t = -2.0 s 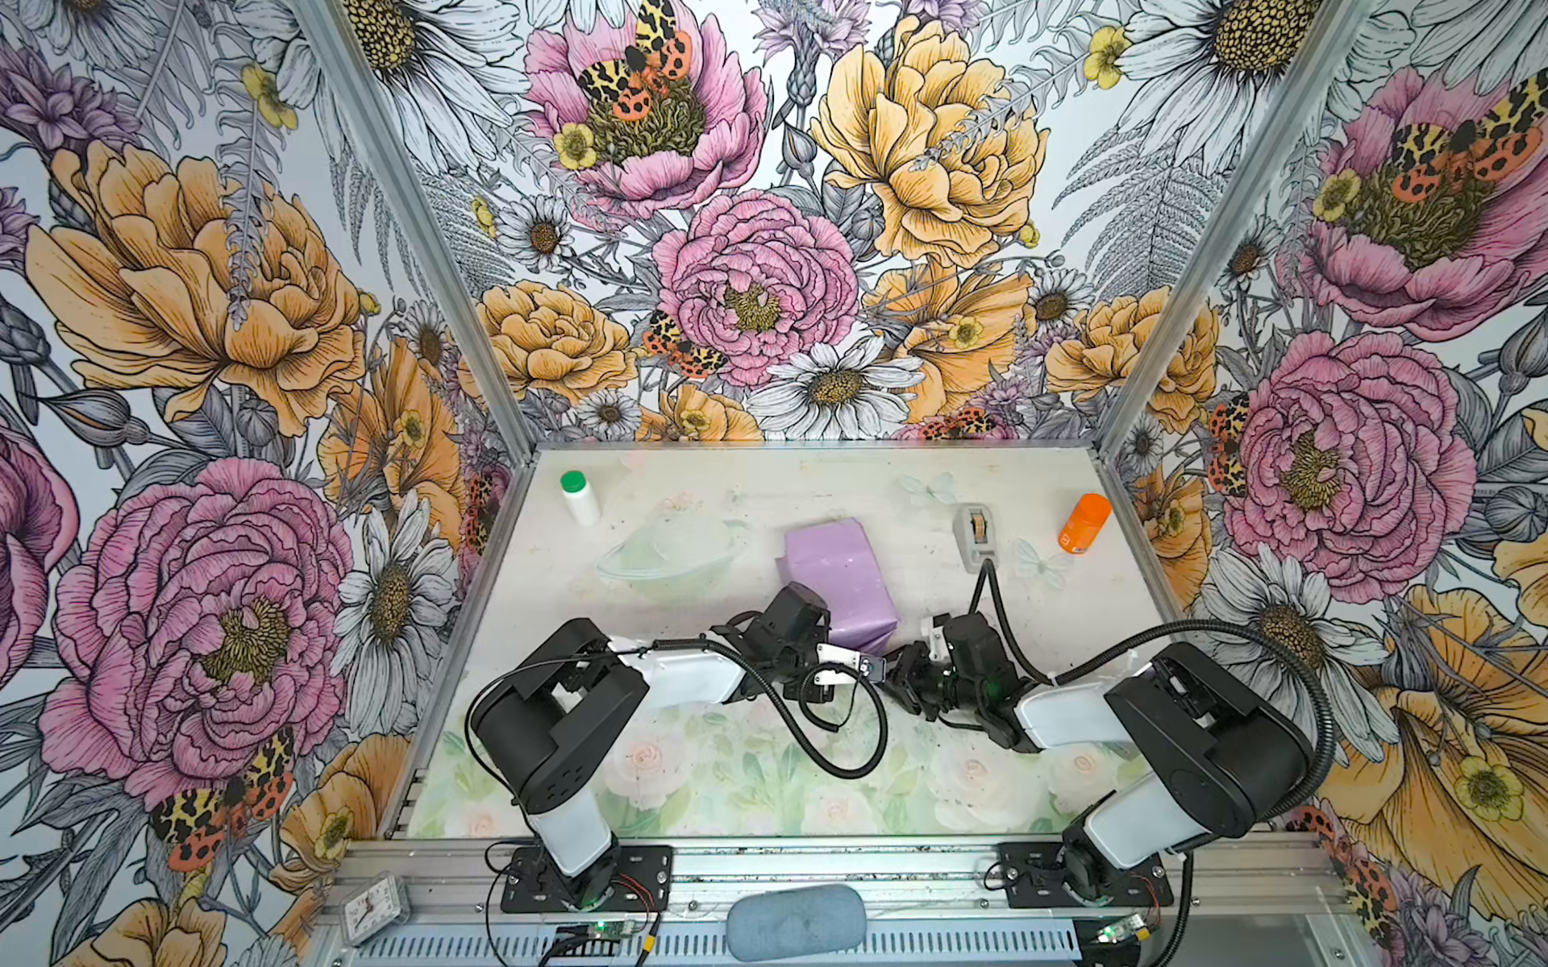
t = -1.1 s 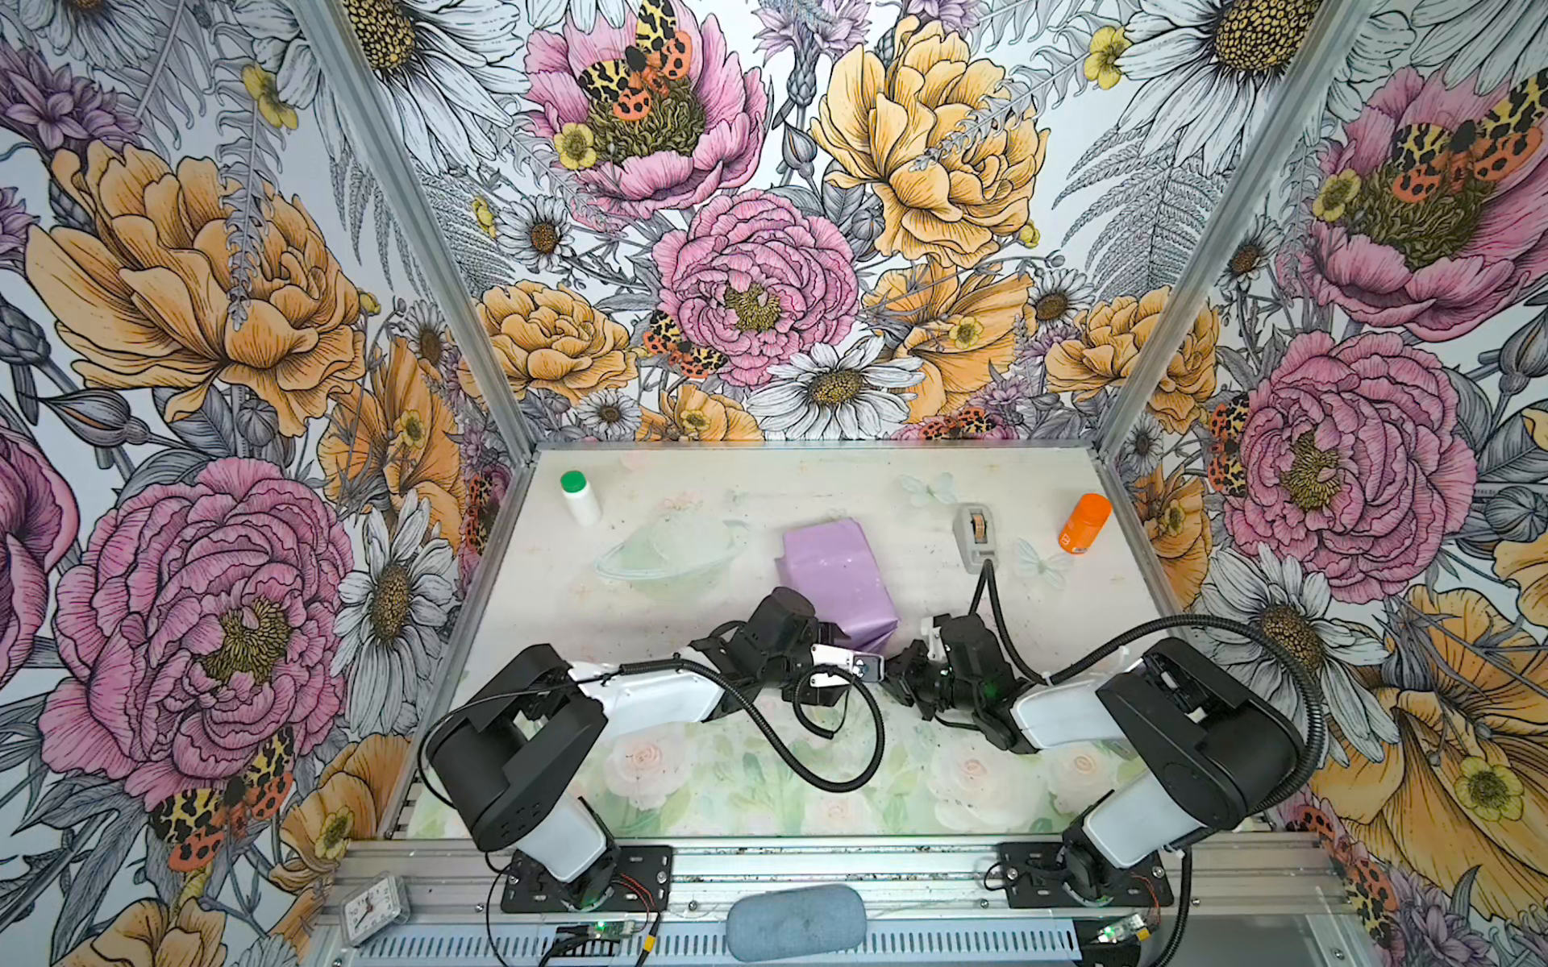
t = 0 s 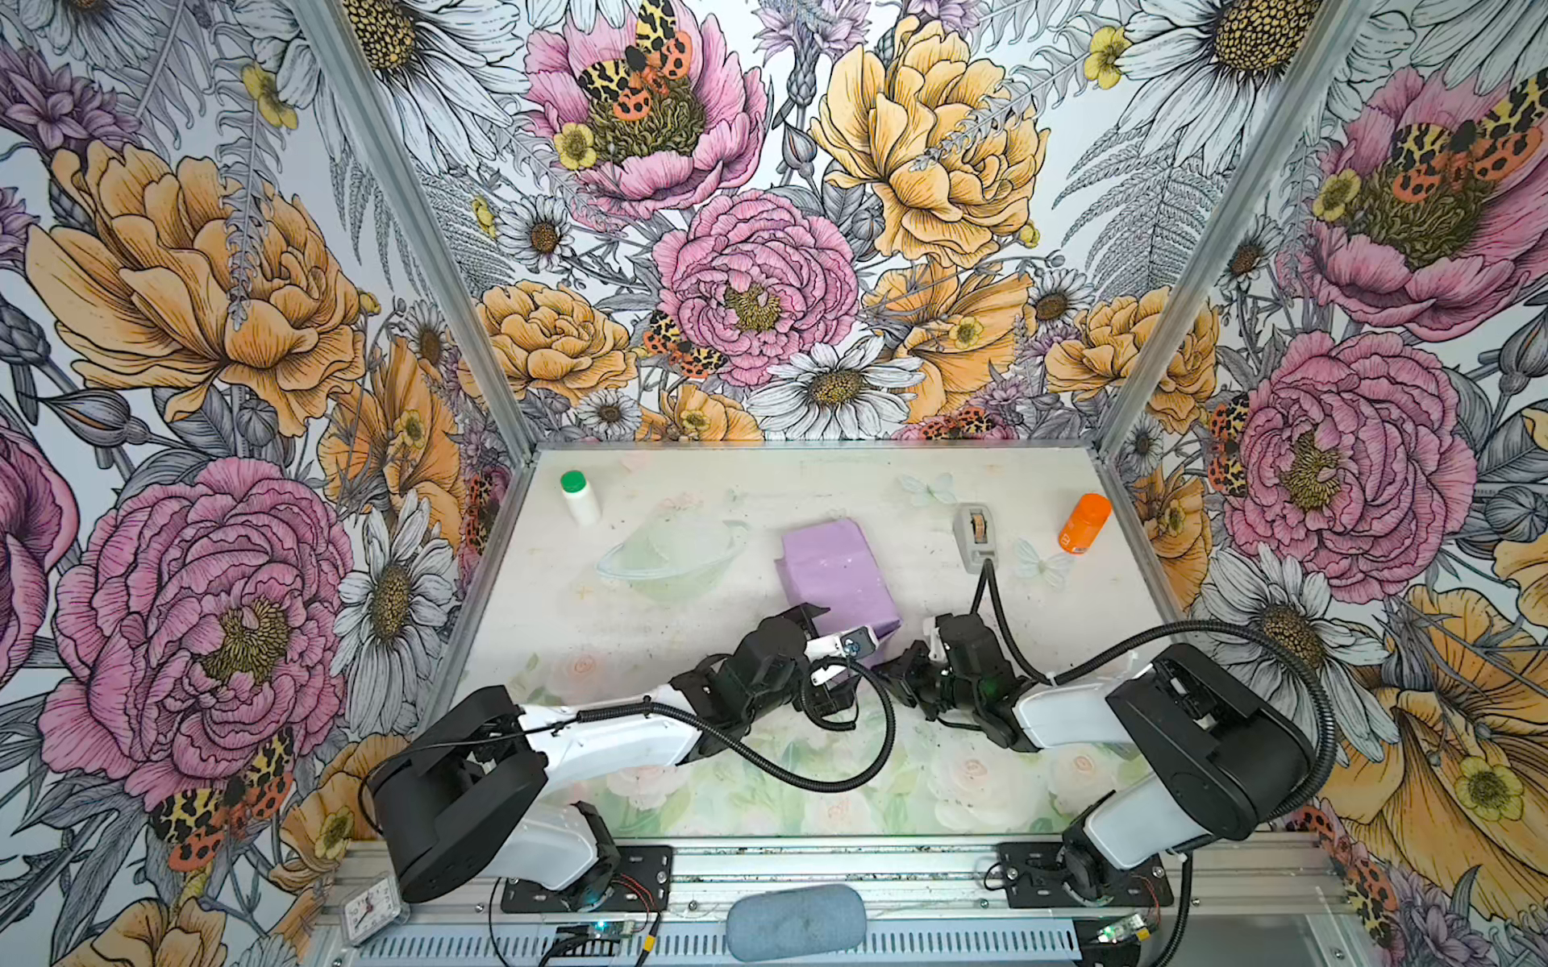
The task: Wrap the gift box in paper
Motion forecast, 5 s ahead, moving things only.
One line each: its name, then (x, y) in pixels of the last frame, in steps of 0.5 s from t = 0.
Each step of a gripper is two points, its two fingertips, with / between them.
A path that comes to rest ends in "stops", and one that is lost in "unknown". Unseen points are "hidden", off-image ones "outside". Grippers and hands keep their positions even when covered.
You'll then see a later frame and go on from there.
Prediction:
robot's left gripper: (828, 612)/(856, 675) (816, 631)/(838, 692) (823, 622)/(840, 680) (828, 611)/(848, 665) (826, 601)/(840, 662) (843, 607)/(845, 668) (843, 599)/(851, 657) (843, 594)/(860, 646) (844, 592)/(865, 635) (842, 592)/(866, 630) (835, 590)/(866, 621)
robot's right gripper: (872, 671)/(872, 671) (871, 664)/(871, 664) (870, 661)/(870, 661) (873, 661)/(873, 661) (874, 658)/(874, 659) (875, 660)/(875, 660) (875, 658)/(876, 658) (906, 625)/(915, 637) (917, 617)/(937, 630) (894, 594)/(912, 602) (882, 582)/(900, 587)

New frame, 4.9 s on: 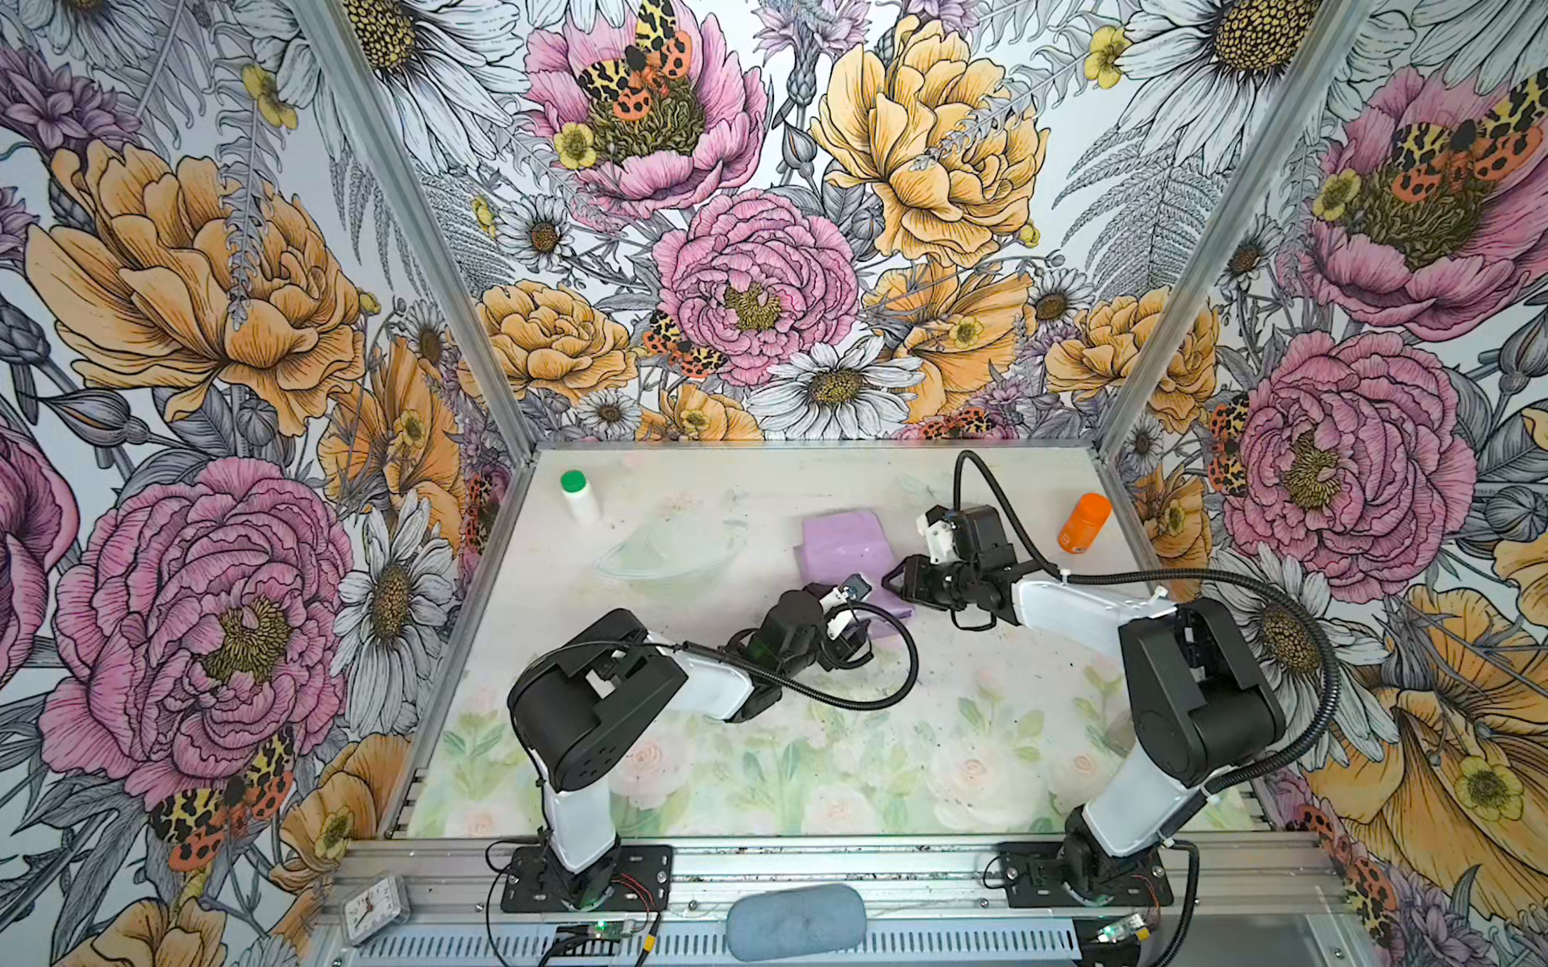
gift box in purple wrapping paper: (851, 566) (847, 562) (847, 561) (845, 559) (838, 555) (814, 559) stops
robot's left gripper: (835, 591)/(865, 623) (829, 585)/(860, 614) (830, 582)/(862, 611) (832, 582)/(864, 611) (828, 578)/(866, 613) (802, 586)/(844, 631) stops
robot's right gripper: (883, 582)/(899, 587) (922, 597)/(933, 599) (881, 651)/(885, 651) (865, 625)/(867, 626) (864, 619)/(866, 619) (864, 616)/(865, 616) (867, 619)/(873, 620) (868, 648)/(881, 656) (853, 644)/(861, 651) (855, 644)/(855, 644) (856, 626)/(856, 626)

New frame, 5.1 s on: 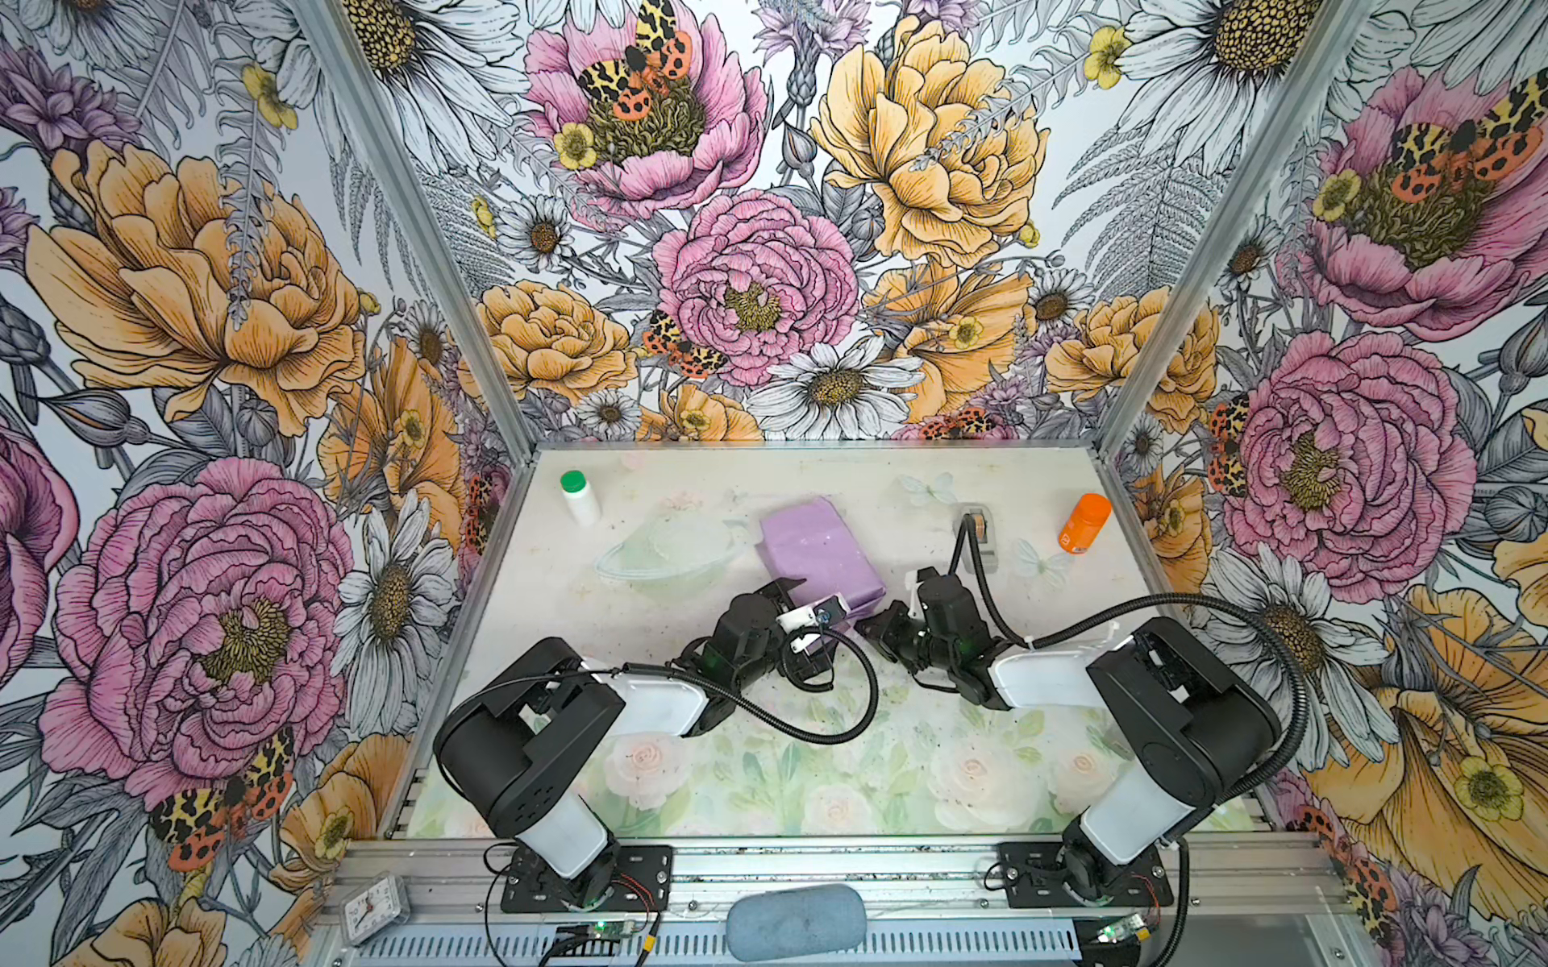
robot's left gripper: (805, 583)/(836, 638) (816, 593)/(843, 648) (819, 582)/(847, 632) (824, 579)/(850, 615) (825, 577)/(850, 609) (825, 577)/(851, 608) (816, 577)/(854, 624) (804, 579)/(843, 626) (804, 569)/(841, 617) stops
robot's right gripper: (858, 625)/(858, 625) (863, 623)/(863, 624) (865, 623)/(865, 623) (866, 616)/(867, 617) (883, 614)/(888, 619) (861, 608)/(861, 609) stops

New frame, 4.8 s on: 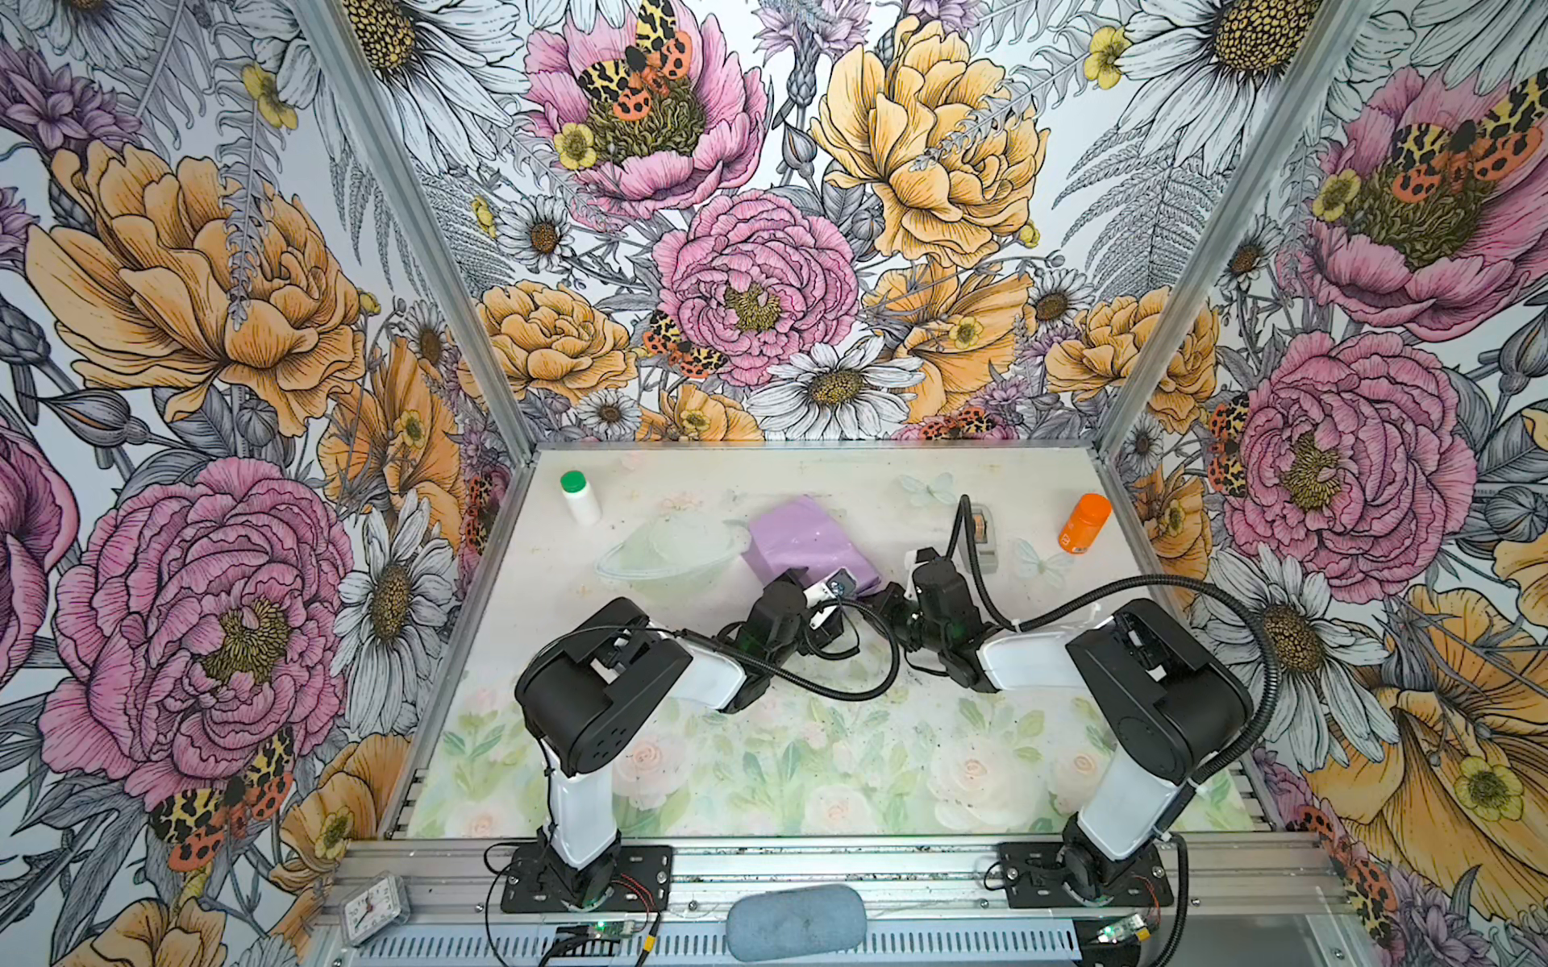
robot's right gripper: (858, 601)/(858, 601) (893, 587)/(897, 591) (976, 535)/(983, 537) (984, 533)/(992, 536) (977, 540)/(986, 543) (974, 539)/(981, 542) (976, 539)/(980, 542) (978, 541)/(978, 541) (978, 538)/(978, 539) (984, 529)/(984, 529) (992, 566)/(993, 566)

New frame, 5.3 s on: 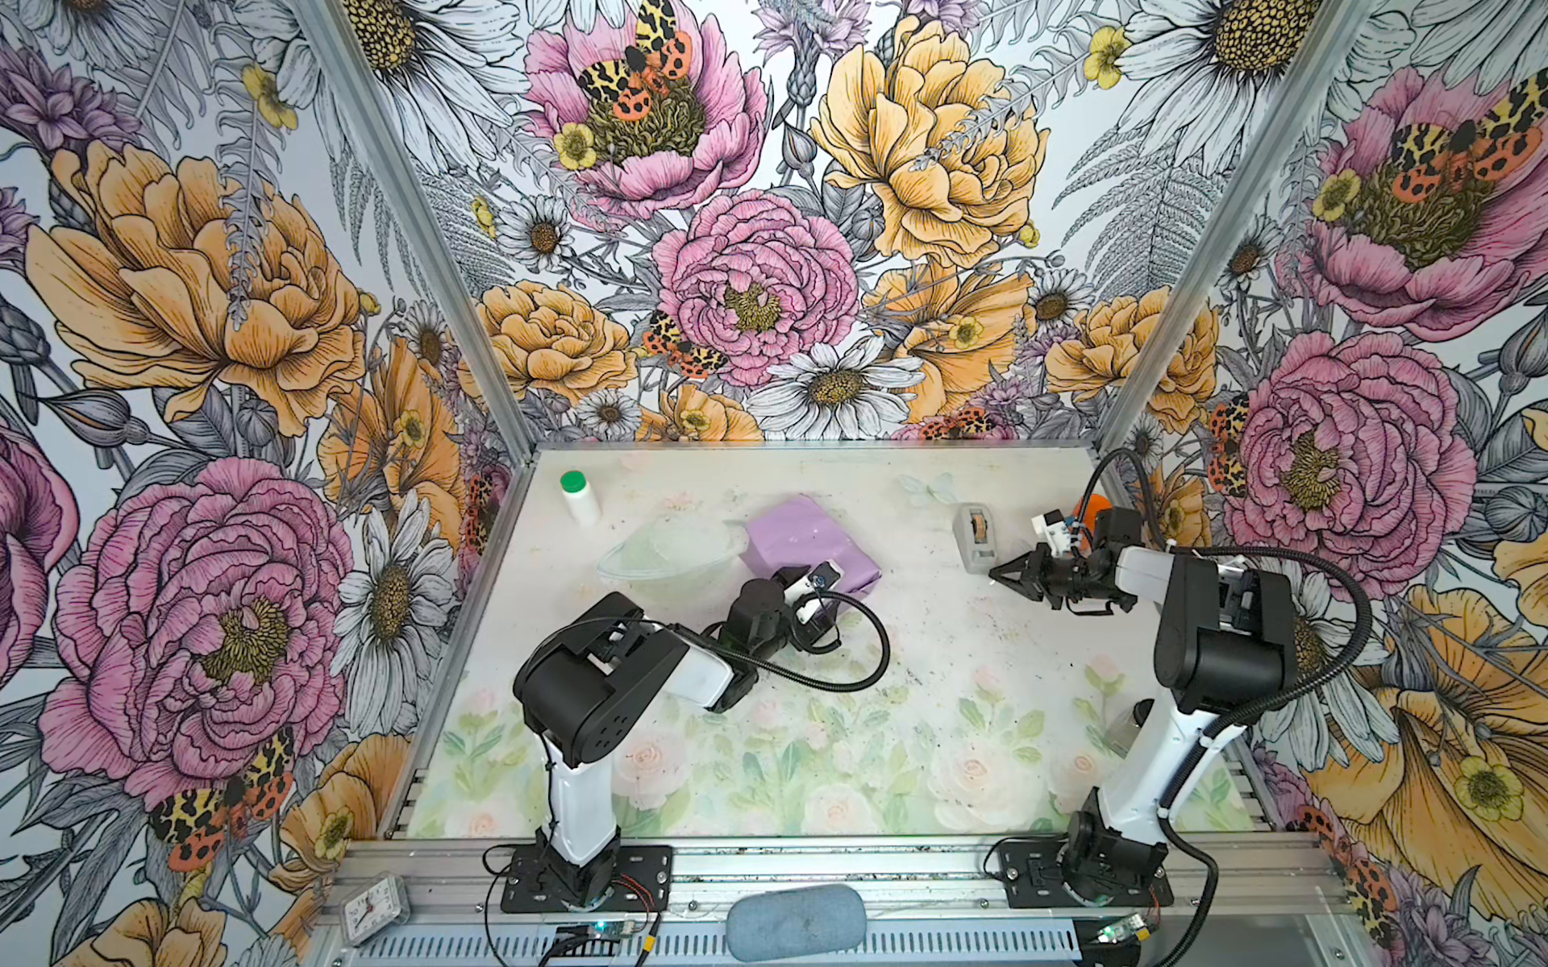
robot's right gripper: (991, 573)/(991, 574) (991, 578)/(991, 578) (998, 581)/(999, 582) (914, 570)/(914, 571) (861, 607)/(862, 607) (847, 607)/(848, 607) (859, 607)/(860, 607) (852, 605)/(852, 605) (846, 600)/(846, 600) stops

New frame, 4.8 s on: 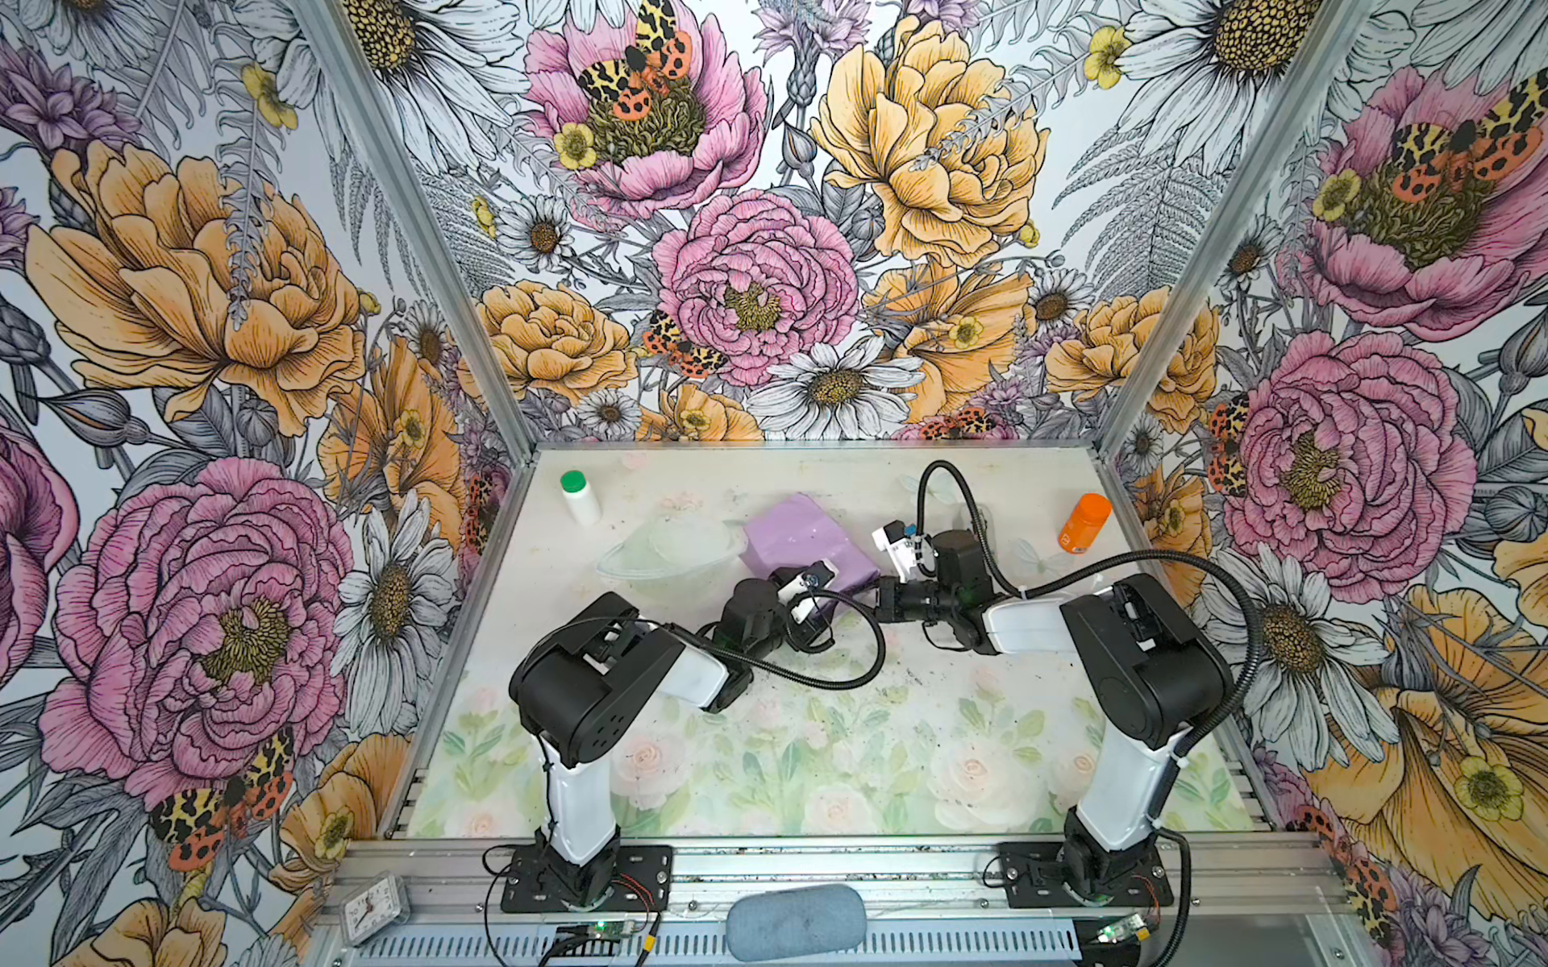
robot's right gripper: (842, 596)/(843, 596) (842, 593)/(847, 594) (846, 589)/(854, 591) (862, 601)/(873, 603) (862, 607)/(866, 607) (846, 590)/(847, 590) (847, 598)/(849, 598) (841, 600)/(841, 600) (835, 582)/(835, 582) (833, 574)/(833, 574) (847, 565)/(849, 565)

